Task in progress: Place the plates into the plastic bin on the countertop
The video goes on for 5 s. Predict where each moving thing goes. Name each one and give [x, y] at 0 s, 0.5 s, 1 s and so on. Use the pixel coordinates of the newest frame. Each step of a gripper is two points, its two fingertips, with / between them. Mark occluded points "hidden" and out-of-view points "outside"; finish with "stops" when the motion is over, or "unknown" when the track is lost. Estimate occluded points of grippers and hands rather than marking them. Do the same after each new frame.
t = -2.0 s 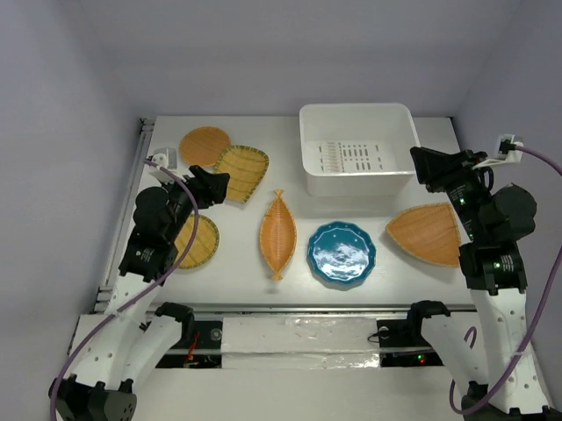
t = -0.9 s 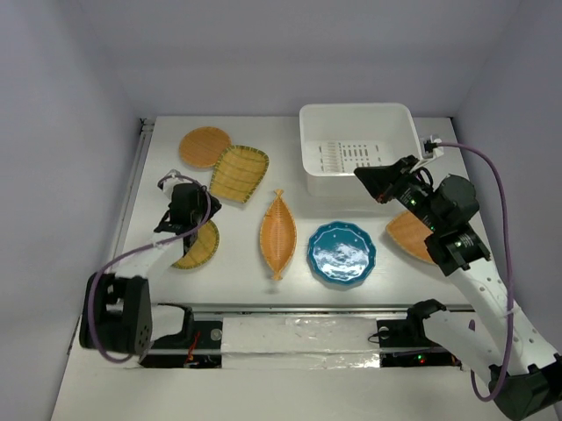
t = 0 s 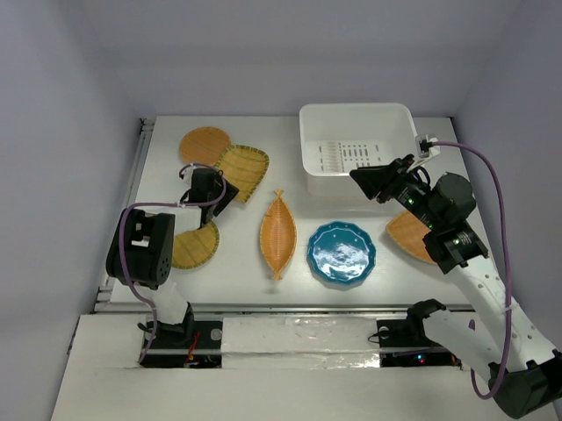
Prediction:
scoop-shaped green-rimmed bamboo plate: [240, 174] [242, 170] [243, 176] [242, 176] [245, 178] [246, 176] [243, 181] [223, 161] [251, 162] [285, 174] [304, 166]
robot's left gripper: [225, 201]/[236, 189] [230, 194]/[235, 187] [226, 200]/[227, 197] [225, 197]/[226, 195] [228, 202]/[232, 194] [235, 199]/[238, 193] [232, 197]/[233, 196] [209, 182]/[210, 181] [227, 180]/[228, 179] [255, 186]/[256, 186] [260, 184]/[265, 183]
robot's right gripper: [350, 170]/[356, 168] [351, 170]/[357, 168] [351, 171]/[357, 168] [338, 176]/[345, 173] [337, 179]/[345, 176] [337, 178]/[346, 175] [339, 177]/[344, 176] [335, 178]/[338, 177] [314, 178]/[330, 175] [314, 167]/[329, 165] [323, 161]/[324, 161]

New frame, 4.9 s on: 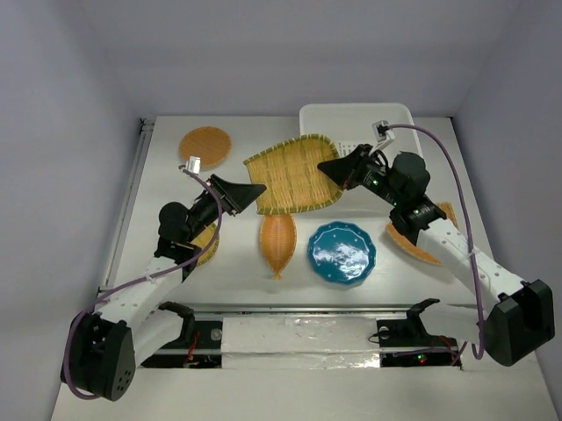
scoop-shaped green-rimmed bamboo plate: [295, 175] [338, 132] [356, 130] [351, 150] [351, 157] [354, 158] stops
robot's left gripper: [262, 185]/[264, 185] [226, 180]/[242, 178] [215, 190]/[235, 188] [216, 191]/[235, 188] [220, 190]/[237, 185] [227, 174]/[228, 174] [195, 179]/[199, 172] [196, 178]/[200, 166] [197, 171]/[200, 160] [199, 163]/[199, 161] [199, 169]/[200, 167]
robot's right gripper: [321, 162]/[321, 161] [354, 133]/[355, 133] [382, 135]/[383, 135] [370, 145]/[371, 145] [367, 141]/[389, 150] [395, 124]/[395, 124] [370, 153]/[372, 153] [363, 155]/[369, 156] stops

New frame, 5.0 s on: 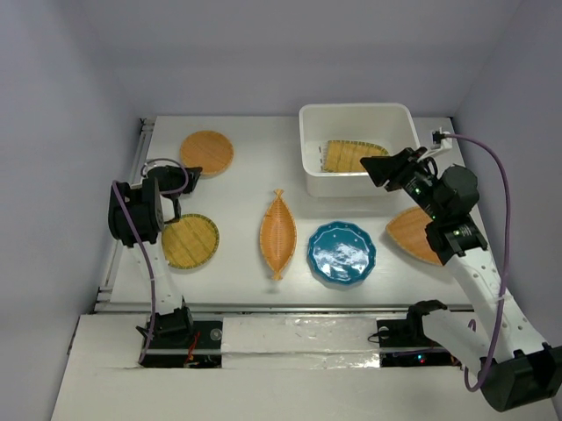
round orange wicker plate: [206, 153] [203, 141] [253, 159] [290, 168] [320, 143] [342, 137] [336, 153] hidden [342, 153] stops
robot's left gripper: [199, 169]/[200, 167] [197, 164]/[197, 162] [252, 176]/[253, 176] [267, 193]/[268, 193] [236, 198]/[249, 199] [202, 209]/[224, 211] [197, 211]/[219, 215] [197, 212]/[209, 214] [179, 215]/[186, 215] stops
robot's right gripper: [361, 158]/[370, 157] [331, 170]/[348, 168] [306, 171]/[324, 169] [310, 163]/[310, 163] [340, 134]/[341, 134] [364, 131]/[364, 131] [354, 135]/[371, 144] [318, 129]/[318, 129] [226, 217]/[226, 217] [212, 231]/[225, 229] [210, 239]/[218, 239]

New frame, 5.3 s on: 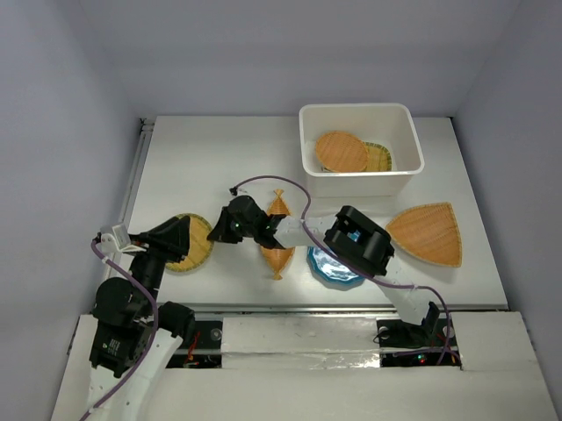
round green-rimmed bamboo plate: [184, 242] [203, 209] [323, 124] [348, 150] stops
leaf-shaped wicker plate: [278, 235] [278, 235] [278, 235] [278, 235] [278, 235] [278, 235] [275, 235] [289, 213] [332, 155] [339, 150] [345, 149]
robot's left gripper: [177, 216]/[187, 215] [176, 216]/[186, 215] [176, 217]/[187, 216] [176, 217]/[188, 216] [175, 217]/[188, 216] [181, 217]/[183, 216] [178, 217]/[186, 216] [178, 217]/[186, 216] [180, 217]/[188, 216] [213, 212]/[223, 213] [232, 215]/[240, 217]
robot's right gripper: [211, 237]/[211, 237] [230, 200]/[230, 200] [363, 125]/[363, 125] [363, 148]/[372, 154] [366, 144]/[366, 144] [301, 222]/[308, 222] [285, 230]/[292, 229] [290, 210]/[290, 210] [361, 139]/[361, 139] [355, 147]/[362, 152] [369, 148]/[369, 148]

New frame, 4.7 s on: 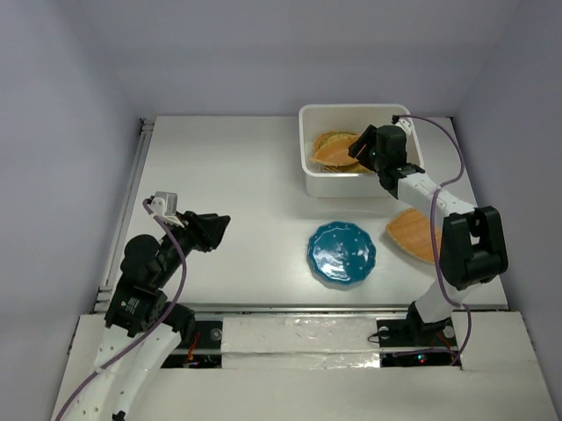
blue polka-dot plate: [342, 253] [342, 253] [342, 253] [342, 253] [350, 253] [328, 260] [313, 258] [309, 248] [312, 217] [324, 166] [338, 133]
robot's left gripper: [218, 214]/[228, 215] [247, 222]/[251, 223] [287, 243]/[301, 246] [300, 240]/[315, 244] [321, 238]/[323, 239] [300, 243]/[303, 244] [286, 237]/[288, 237] [280, 228]/[282, 227] [280, 195]/[282, 195] [292, 139]/[294, 138] [310, 108]/[312, 108]
robot's right gripper: [353, 147]/[367, 155] [379, 147]/[379, 147] [374, 175]/[378, 176] [370, 180]/[374, 181] [369, 181]/[374, 182] [370, 182]/[374, 183] [370, 182]/[374, 183] [373, 182]/[378, 183] [383, 179]/[387, 181] [393, 180]/[397, 182] [393, 180]/[397, 182]

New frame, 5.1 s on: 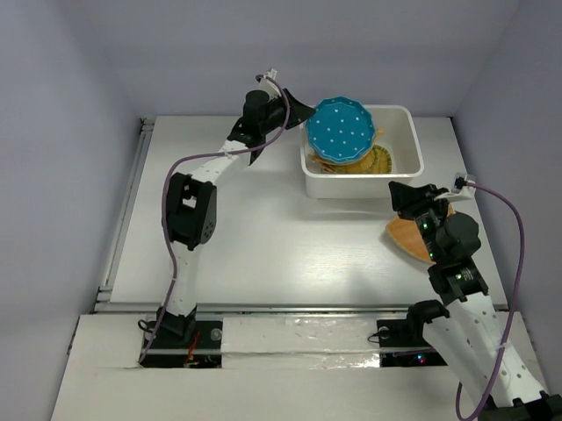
blue polka-dot plate: [341, 130] [357, 149] [361, 153] stops
triangular wicker plate: [428, 234] [428, 234] [428, 234] [428, 234] [428, 234] [428, 234] [431, 235] [434, 242] [392, 256] [343, 215] [333, 134]
robot's left gripper: [313, 110]/[315, 109] [331, 130]/[336, 129] [319, 116]/[341, 115] [304, 192]/[305, 193] [296, 244]/[301, 247] [359, 251]/[376, 259] [380, 237]/[400, 241] [395, 233]/[400, 233] [365, 246]/[367, 246] [304, 217]/[306, 217] [302, 132]/[304, 132]
robot's right gripper: [393, 180]/[397, 182] [393, 180]/[398, 182] [395, 180]/[399, 182] [414, 197]/[414, 197] [442, 214]/[445, 222] [453, 171]/[455, 172] [411, 181]/[424, 185] [401, 184]/[413, 186] [403, 186]/[414, 187] [423, 184]/[432, 187] [414, 189]/[422, 191]

